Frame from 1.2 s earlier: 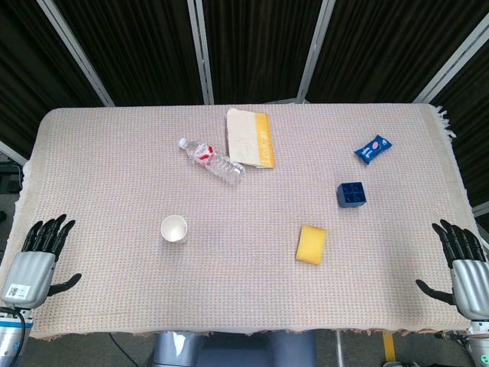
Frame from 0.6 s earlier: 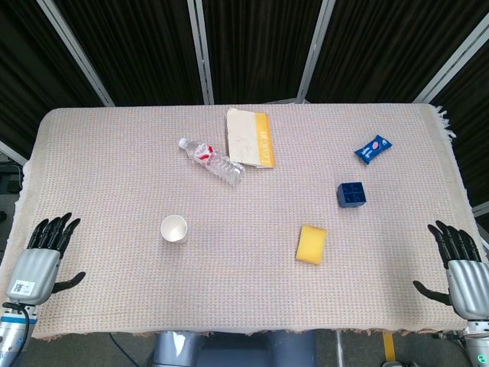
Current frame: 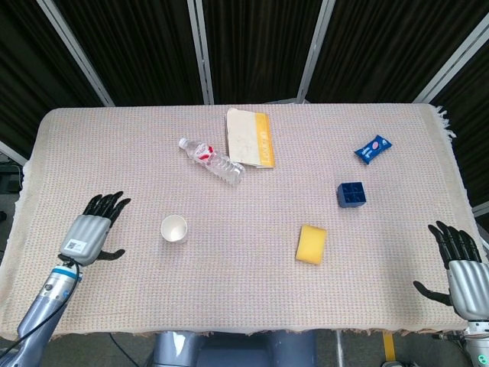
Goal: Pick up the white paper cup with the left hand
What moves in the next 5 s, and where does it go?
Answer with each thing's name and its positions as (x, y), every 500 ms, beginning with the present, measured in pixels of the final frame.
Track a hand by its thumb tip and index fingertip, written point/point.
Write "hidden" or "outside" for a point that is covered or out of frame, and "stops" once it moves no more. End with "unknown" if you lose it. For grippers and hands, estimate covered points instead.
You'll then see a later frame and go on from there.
white paper cup: (175, 229) (175, 229) (175, 230) (179, 232) (178, 240) (163, 239) (160, 237) (159, 238) (163, 237) (172, 234) (179, 232)
left robot hand: (124, 251)/(130, 200) (160, 246)/(170, 205) (171, 245)/(179, 214) (176, 243)/(180, 219) (176, 251)/(179, 227) (160, 250)/(166, 225) (164, 249)/(173, 219) (166, 251)/(176, 224) (169, 249)/(176, 224) (179, 244)/(181, 222) (189, 240)/(187, 218)

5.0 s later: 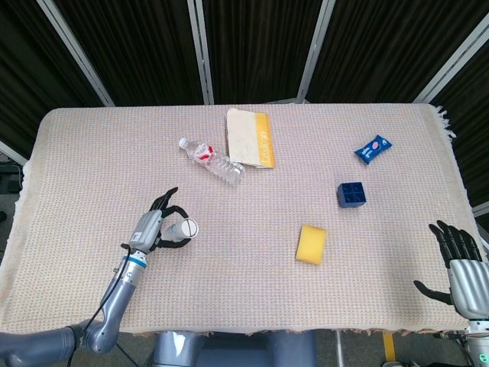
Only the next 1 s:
left robot hand: (189, 239)/(187, 217) (179, 247)/(177, 213) (158, 244)/(154, 198)

